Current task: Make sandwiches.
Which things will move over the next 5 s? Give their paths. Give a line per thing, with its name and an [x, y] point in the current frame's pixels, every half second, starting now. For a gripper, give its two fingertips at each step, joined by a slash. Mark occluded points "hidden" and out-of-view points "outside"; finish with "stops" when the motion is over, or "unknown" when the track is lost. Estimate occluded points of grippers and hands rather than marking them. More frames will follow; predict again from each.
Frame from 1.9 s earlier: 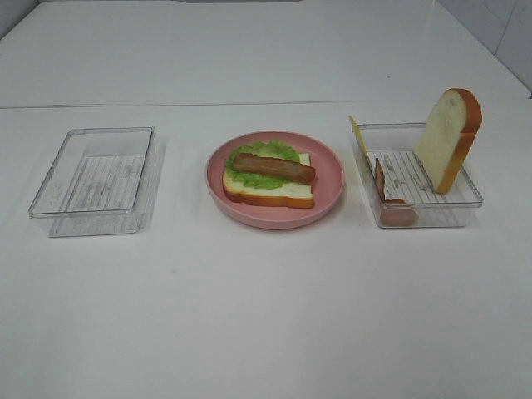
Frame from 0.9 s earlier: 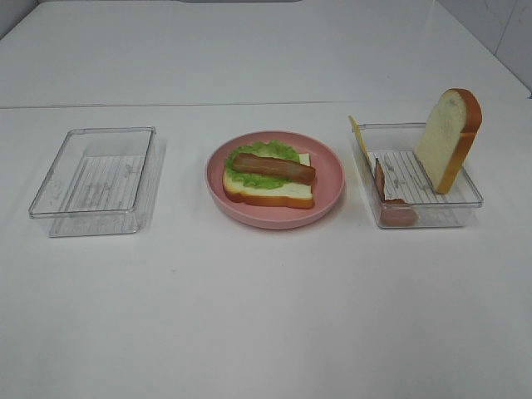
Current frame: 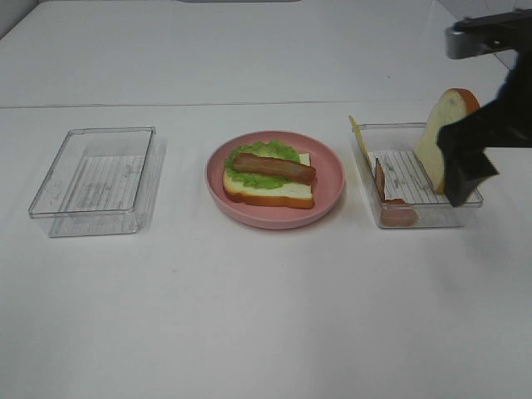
bacon strip: [387, 197] [387, 197] [387, 197] [387, 197] [387, 197] [388, 181] [389, 155] [390, 128] [327, 101] [263, 120] [247, 137]
black robot gripper: [455, 206]/[530, 190] [366, 165]/[448, 143] [353, 175]/[427, 159] [346, 186]/[415, 172] [356, 190]/[408, 177] [367, 171]/[403, 162] [377, 140]/[399, 135] [387, 108]/[395, 108] [329, 76]/[335, 77] [263, 93]/[268, 95] [252, 119]/[257, 121]

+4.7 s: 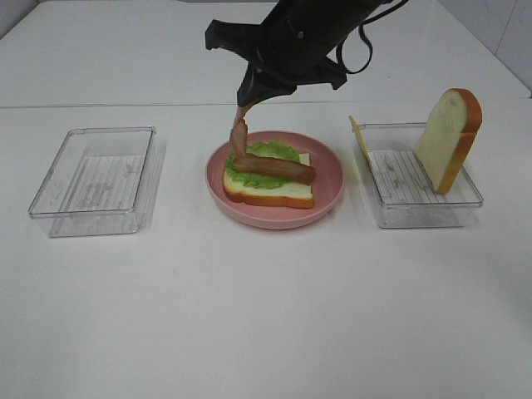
bacon strip: [240, 131] [250, 140] [259, 150] [271, 155] [276, 159] stops
black robot gripper: [239, 106]/[244, 107] [258, 126]/[263, 127] [276, 146]/[281, 147] [277, 152]/[294, 151] [261, 144]/[324, 134] [277, 113]/[347, 96] [315, 124]/[385, 108] [326, 146]/[391, 131] [333, 159]/[380, 148] [352, 157]/[373, 152] [362, 156]/[369, 154]

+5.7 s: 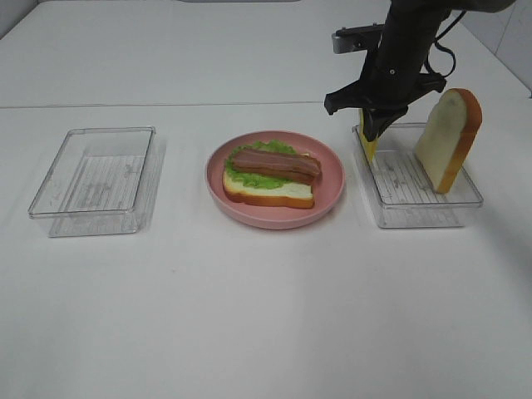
yellow cheese slice: [367, 136] [357, 86] [283, 96] [260, 130] [262, 165] [267, 170] stops
white bread slice: [448, 140] [448, 140] [448, 140] [448, 140] [448, 140] [448, 140] [448, 140] [448, 140] [448, 140] [448, 139] [434, 117]
black robot gripper: [368, 141]/[374, 139] [364, 92]/[370, 89] [290, 102]/[297, 99] [270, 135]/[278, 132] [276, 170]/[284, 166] [268, 141]/[327, 123] [339, 52]/[412, 32] [439, 48]/[518, 42] [434, 98]/[499, 100] [430, 130]/[471, 130] [427, 108]/[447, 106]

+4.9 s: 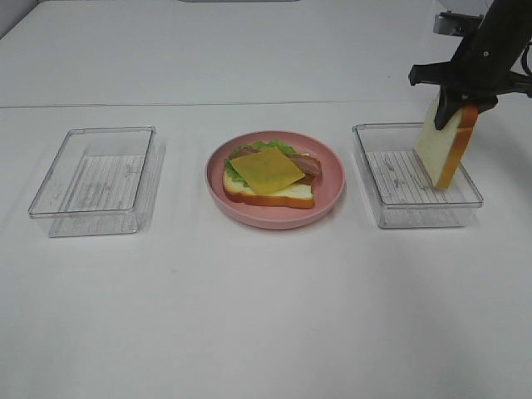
white bread slice: [446, 137] [401, 62] [299, 71] [252, 135] [255, 148] [268, 162] [274, 170] stops
black robot gripper: [439, 129]/[459, 126] [395, 50]/[414, 50] [293, 62]/[313, 63] [247, 125]/[267, 126] [250, 139]/[271, 139] [258, 150]/[312, 144] [303, 56]/[366, 38] [379, 74]/[459, 52] outside outside outside

